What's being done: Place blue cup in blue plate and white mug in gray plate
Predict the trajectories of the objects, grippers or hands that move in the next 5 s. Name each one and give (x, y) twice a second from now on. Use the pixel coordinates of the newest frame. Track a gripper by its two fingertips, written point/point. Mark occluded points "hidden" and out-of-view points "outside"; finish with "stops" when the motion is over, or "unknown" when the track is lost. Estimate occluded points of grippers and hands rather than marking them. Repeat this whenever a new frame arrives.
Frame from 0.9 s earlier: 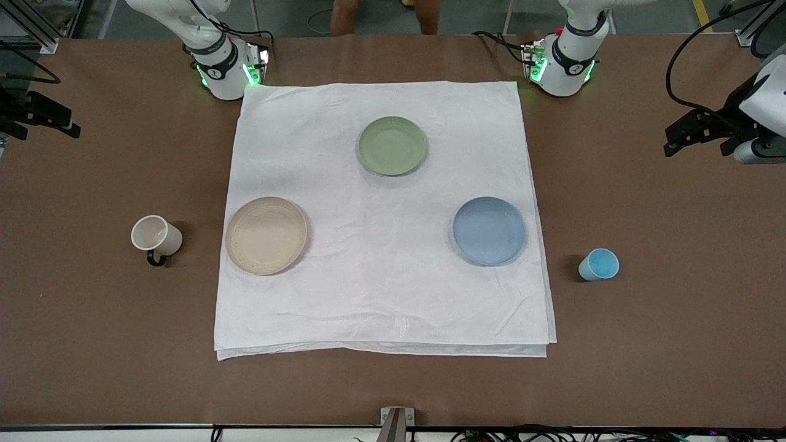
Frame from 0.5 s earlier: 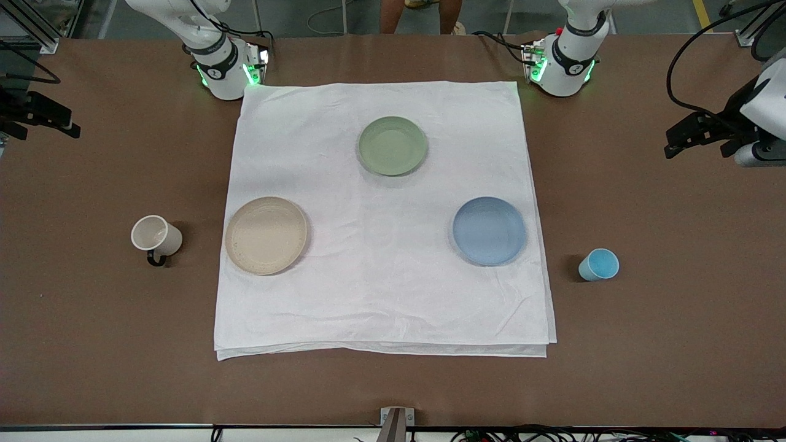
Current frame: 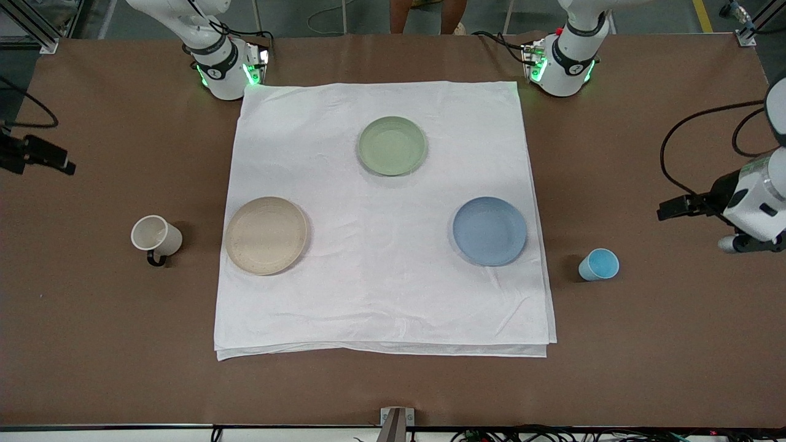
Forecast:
blue cup: (599, 264) (599, 264) (599, 264) (599, 264) (581, 255) (524, 225) (493, 221) (493, 227) stops
white mug with black handle: (156, 238) (156, 238) (156, 238) (156, 238) (156, 238) (156, 238) (158, 236) (161, 234) (194, 229) (229, 226) (251, 225)
robot's left gripper: (660, 216)/(704, 212) (622, 248)/(658, 244) (607, 253)/(630, 250) (604, 258)/(614, 257) (603, 256)/(604, 256) (539, 224)/(540, 224) (499, 216)/(502, 216) (514, 241)/(540, 232) (594, 259)/(635, 246) (666, 251)/(714, 239) (682, 197)/(738, 187)
robot's right gripper: (26, 170)/(73, 170) (69, 256)/(109, 258) (110, 272)/(144, 275) (138, 263)/(167, 266) (145, 258)/(170, 260) (140, 254)/(163, 256) (144, 253)/(167, 254) (153, 252)/(159, 252) (176, 251)/(183, 252) (224, 243)/(230, 245) (245, 242)/(252, 244)

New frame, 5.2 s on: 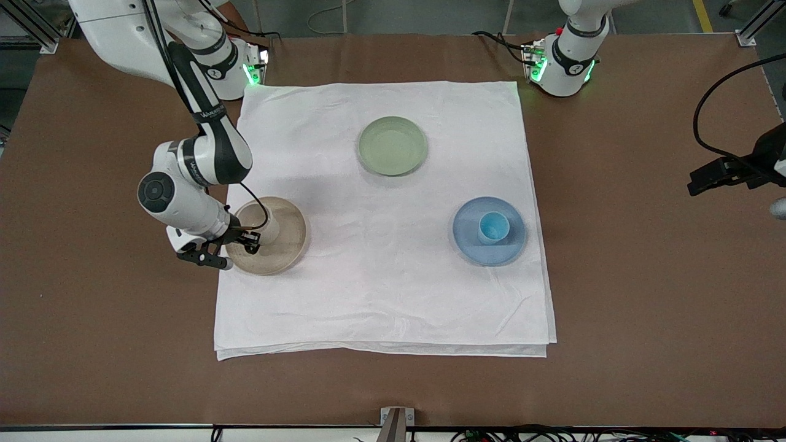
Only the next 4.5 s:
robot's left gripper: (692, 190)/(746, 184) (684, 160)/(736, 157) (676, 145)/(729, 142) (673, 148)/(725, 146) (673, 151)/(726, 149) (674, 152)/(726, 149) (675, 152)/(727, 149) (675, 152)/(727, 149) (673, 152)/(725, 149) (661, 151)/(713, 148)
robot's right gripper: (248, 242)/(254, 244) (225, 243)/(251, 249) (138, 240)/(178, 243) (80, 226)/(123, 230) (63, 227)/(109, 230) (58, 211)/(105, 215) (31, 173)/(80, 176) (29, 146)/(79, 148) (17, 133)/(68, 135) (25, 136)/(76, 136)

